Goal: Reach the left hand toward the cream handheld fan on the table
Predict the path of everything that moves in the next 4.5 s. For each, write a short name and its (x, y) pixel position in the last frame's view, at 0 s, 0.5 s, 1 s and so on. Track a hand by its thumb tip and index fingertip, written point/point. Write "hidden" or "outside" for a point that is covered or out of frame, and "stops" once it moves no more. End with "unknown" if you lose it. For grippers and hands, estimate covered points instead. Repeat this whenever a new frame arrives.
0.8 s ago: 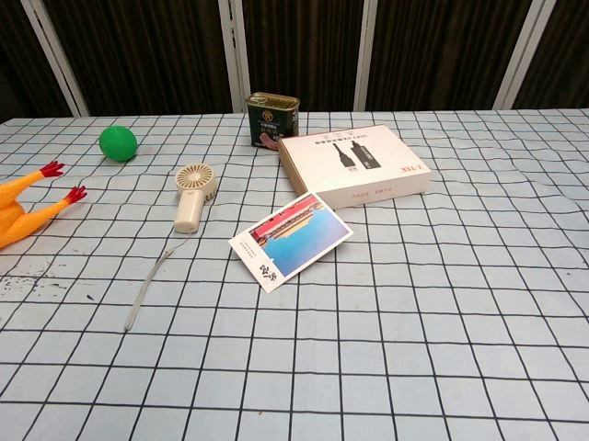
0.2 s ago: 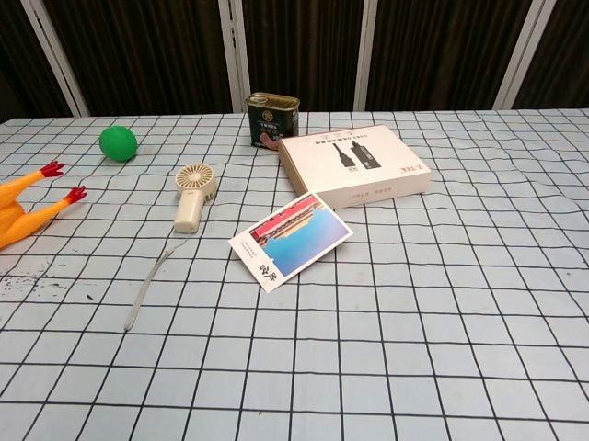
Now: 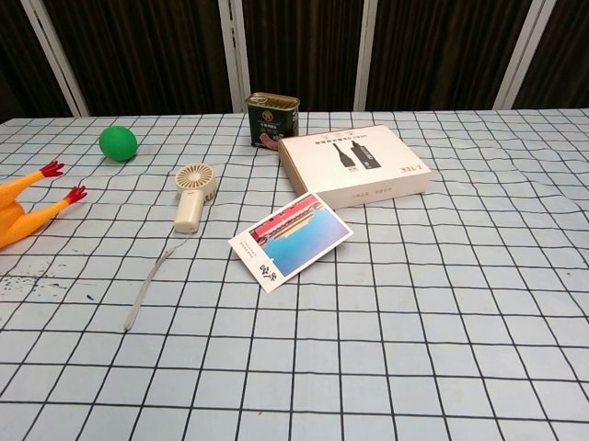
left robot hand: outside (68, 201)/(109, 153) (119, 217)/(154, 174) (156, 226)/(188, 186) (166, 225)/(197, 185) (163, 227)/(194, 185) (159, 235)/(192, 191) (164, 235)/(194, 191) (170, 231)/(193, 189) (163, 192)/(187, 136)

